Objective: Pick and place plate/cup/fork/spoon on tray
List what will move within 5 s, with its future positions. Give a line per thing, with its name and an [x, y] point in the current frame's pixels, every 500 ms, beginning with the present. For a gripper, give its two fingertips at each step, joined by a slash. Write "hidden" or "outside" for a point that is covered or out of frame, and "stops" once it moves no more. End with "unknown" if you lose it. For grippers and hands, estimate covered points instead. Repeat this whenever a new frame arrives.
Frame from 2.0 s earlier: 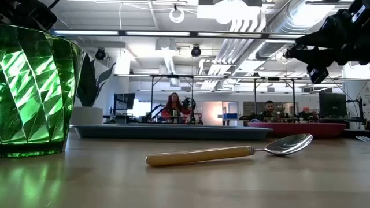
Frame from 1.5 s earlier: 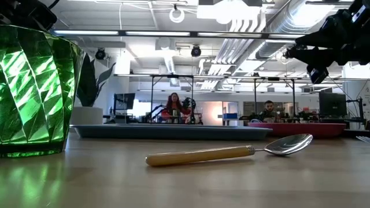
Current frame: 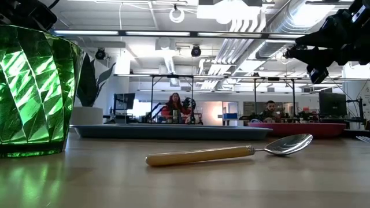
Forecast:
robot's left gripper: [80, 55]/[73, 49] [82, 56]/[76, 50] [85, 53]/[82, 44] [91, 14]/[86, 3] outside [89, 8]/outside [80, 19]/[77, 10] [68, 34]/[64, 24] [59, 44]/[55, 33] [50, 57]/[45, 48] [50, 75]/[45, 68]

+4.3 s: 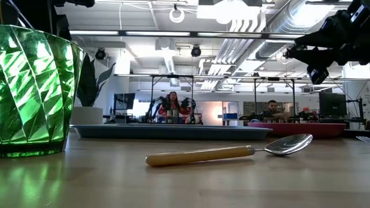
green faceted cup: [36, 91] [36, 91] [32, 87] [56, 75] [102, 64] [147, 58] [146, 71] [139, 89] [138, 102] [137, 106] [136, 109]
robot's left gripper: [54, 51]/[48, 41] [50, 68]/[45, 60] [49, 81]/[46, 77] [58, 80]/[58, 80] [131, 51]/[131, 50] [150, 48]/[150, 48] [135, 63]/[136, 63] [132, 82]/[132, 82] [129, 92]/[129, 92] [129, 102]/[129, 102] [127, 102]/[128, 102]
robot's right gripper: [295, 43]/[289, 54] [295, 43]/[289, 54] [295, 43]/[289, 54] [295, 43]/[289, 54] [295, 43]/[289, 54] [294, 43]/[289, 54] [288, 47]/[285, 57] stops

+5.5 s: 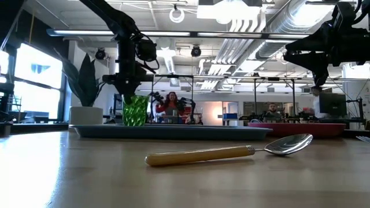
robot's left gripper: [126, 102]/[129, 102] [124, 102]/[128, 102] [129, 96]/[133, 97] [150, 73]/[154, 73] [167, 44]/[169, 42] [179, 33]/[181, 30] [194, 22]/[196, 18] [202, 29]/[205, 24] [192, 47]/[195, 43] [185, 58]/[188, 54] [177, 37]/[179, 33]
robot's right gripper: [285, 49]/[284, 58] [285, 49]/[284, 58] [285, 49]/[284, 58] [286, 44]/[284, 54] [288, 25]/[287, 35] outside outside/[305, 2] [311, 30]/[312, 35] [315, 61]/[317, 65] [304, 86]/[306, 87] [291, 108]/[294, 109]

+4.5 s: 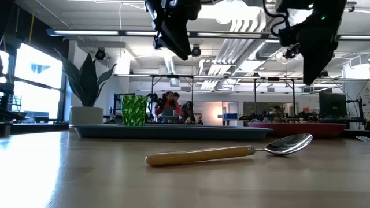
red plate: [297, 130] [297, 130] [297, 130] [297, 129] [297, 127] [297, 123] [288, 113] [259, 100] [226, 92] [193, 84] [179, 93]
robot's left gripper: [185, 59]/[188, 55] [178, 38]/[180, 34] [173, 35]/[174, 31] [167, 41]/[168, 38] [152, 52]/[154, 49] [149, 39]/[152, 34] [148, 34]/[150, 30] [144, 29]/[146, 25] [127, 22]/[130, 18] [124, 18]/[126, 15] [123, 19]/[126, 16]
robot's right gripper: [305, 84]/[307, 86] [292, 107]/[294, 107] [291, 128]/[293, 126] [292, 133]/[293, 132] [294, 132]/[294, 132] [286, 119]/[286, 119] [269, 104]/[269, 104] [244, 82]/[244, 82] [224, 63]/[224, 63] [213, 77]/[213, 77] [212, 105]/[212, 105]

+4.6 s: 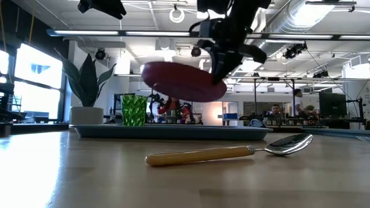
red plate: [184, 81] [178, 97] [172, 113] [173, 115] [171, 123] stops
robot's right gripper: [213, 85]/[213, 85] [209, 110]/[209, 110] [204, 117]/[204, 117] [204, 120]/[204, 119] [206, 120]/[203, 119] [203, 102]/[202, 102] [234, 90]/[234, 91] [297, 92]/[296, 92] [361, 83]/[362, 85] outside outside

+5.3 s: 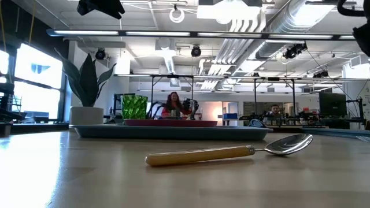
fork with wooden handle: [365, 139] [365, 139] [365, 139] [363, 141] [359, 124] [333, 86] [251, 74] [229, 84] [228, 106] hidden hidden
robot's right gripper: outside outside outside outside outside [335, 88]/[338, 89] [232, 73]/[233, 74] [220, 83]/[221, 84] [222, 106]/[223, 106] [224, 127]/[225, 127] [224, 132]/[226, 132]

